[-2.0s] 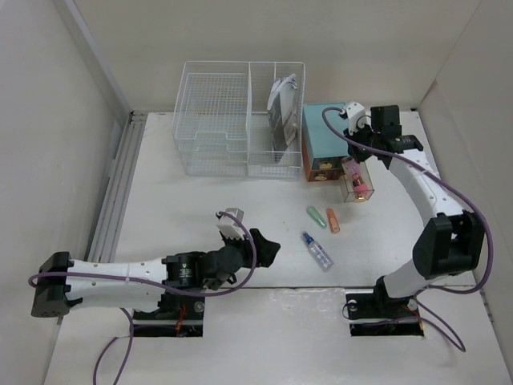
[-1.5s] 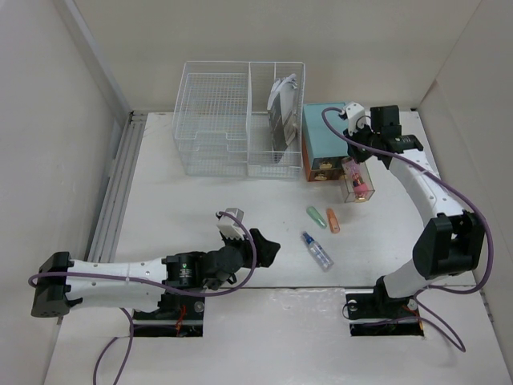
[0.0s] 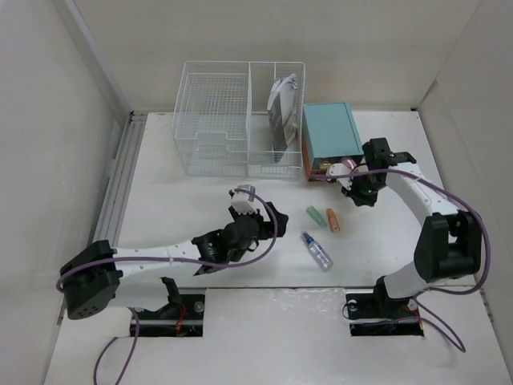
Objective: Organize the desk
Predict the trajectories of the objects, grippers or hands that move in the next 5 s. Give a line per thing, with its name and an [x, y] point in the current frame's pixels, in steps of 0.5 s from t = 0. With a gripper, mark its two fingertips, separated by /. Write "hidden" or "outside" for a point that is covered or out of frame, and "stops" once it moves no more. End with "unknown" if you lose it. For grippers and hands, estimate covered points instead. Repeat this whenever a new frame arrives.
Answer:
robot's left gripper: [263, 216]/[287, 216] [298, 204]/[317, 204] [320, 188]/[333, 185] [320, 182]/[332, 176] [316, 185]/[328, 178] [317, 182]/[324, 177] [320, 180]/[324, 177] [317, 180]/[324, 175] [319, 179]/[324, 176] [320, 181]/[324, 178] [322, 189]/[327, 186]
robot's right gripper: [357, 204]/[357, 204] [354, 175]/[354, 175] [356, 172]/[356, 172] [369, 162]/[379, 150] [368, 166]/[375, 156] [367, 166]/[374, 154] [365, 172]/[371, 161] [364, 173]/[370, 162] [365, 175]/[371, 164] [364, 179]/[369, 168] [364, 182]/[368, 170]

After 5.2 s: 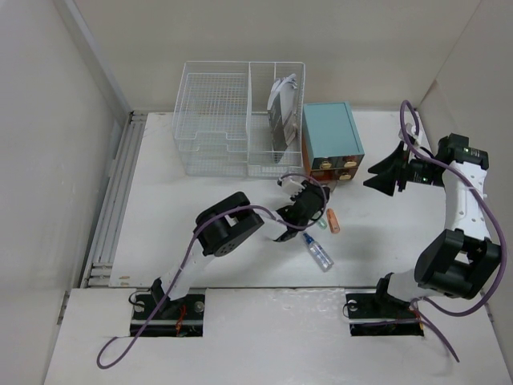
green highlighter: [317, 218] [315, 227] [312, 230] stops
robot's left gripper: [323, 193]/[328, 189] [324, 206]/[334, 199] [321, 204]/[338, 198] [324, 193]/[327, 192] [273, 231]/[301, 233] [268, 242]/[294, 242] [264, 242]/[290, 240] [263, 242]/[289, 241] stops
robot's right gripper: [364, 182]/[368, 170] [364, 182]/[368, 170] [365, 184]/[369, 172] [395, 158]/[395, 158] [384, 146]/[392, 139] [338, 189]/[349, 184] [336, 199]/[344, 193] [343, 226]/[348, 218] [333, 228]/[340, 216] [330, 232]/[337, 221] [329, 231]/[337, 220]

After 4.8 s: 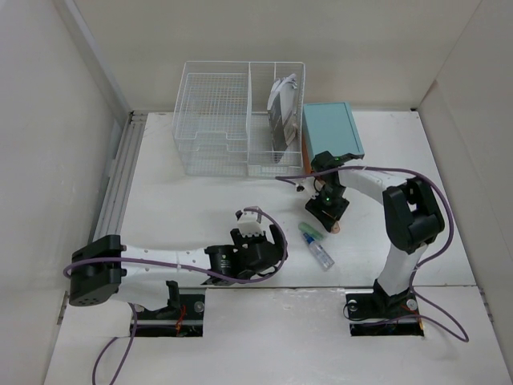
robot's right gripper: [329, 231]/[337, 221] [332, 229]/[341, 219] [332, 229]/[342, 219] [327, 232]/[335, 222] [320, 238]/[327, 227] [323, 237]/[330, 226] [329, 236]/[334, 227] [331, 244]/[337, 227] [332, 240]/[336, 228] [331, 237]/[334, 228] [331, 234]/[334, 228]

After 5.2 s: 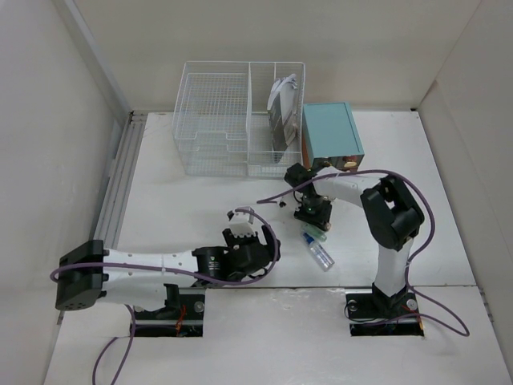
orange highlighter: [321, 220] [317, 191] [317, 176] [322, 179] [326, 182] stops
robot's left gripper: [253, 242]/[279, 241] [267, 241]/[293, 243] [272, 239]/[298, 242] [276, 227]/[301, 229] [287, 214]/[305, 215] [299, 219]/[316, 222] [301, 233]/[319, 237] [307, 243]/[326, 246] [316, 239]/[335, 243] [303, 222]/[322, 223] [301, 223]/[320, 225]
robot's right gripper: [324, 229]/[327, 223] [321, 189]/[325, 182] [330, 185]/[333, 179] [329, 183]/[336, 173] [355, 151]/[355, 150] [364, 155]/[365, 155] [365, 158]/[366, 157] [365, 161]/[366, 160] stops

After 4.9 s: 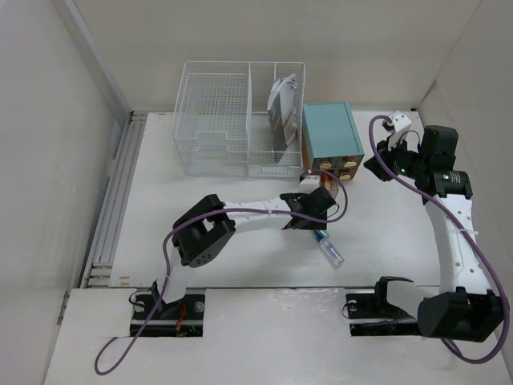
green highlighter: [319, 228] [319, 228] [319, 228] [316, 229] [313, 226] [312, 227] [313, 226] [313, 226] [313, 226] [313, 226] [308, 225]
clear spray bottle with blue cap: [328, 249] [328, 249] [328, 249] [324, 253] [314, 264] stops
robot's left gripper: [301, 223]/[320, 224] [310, 224]/[329, 224] [307, 227]/[322, 225] [309, 228]/[317, 227] [305, 226]/[315, 224] [307, 225]/[314, 224] [307, 225]/[314, 224] [306, 225]/[316, 224] [304, 227]/[314, 227] [305, 227]/[312, 227] [301, 226]/[308, 226]

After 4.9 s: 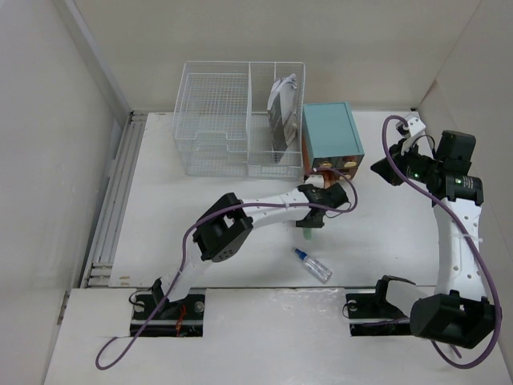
green highlighter: [308, 227] [312, 217] [317, 182] [325, 177] [326, 175] [327, 176] [318, 182] [317, 184] hidden hidden hidden
robot's left gripper: [303, 225]/[310, 226] [307, 213]/[314, 214] [312, 177]/[319, 177] [322, 172]/[329, 172] [323, 168]/[330, 169] [328, 169]/[335, 169] [314, 178]/[322, 178] [310, 173]/[325, 175] [323, 189]/[325, 190] [321, 216]/[322, 217] [319, 197]/[320, 197]

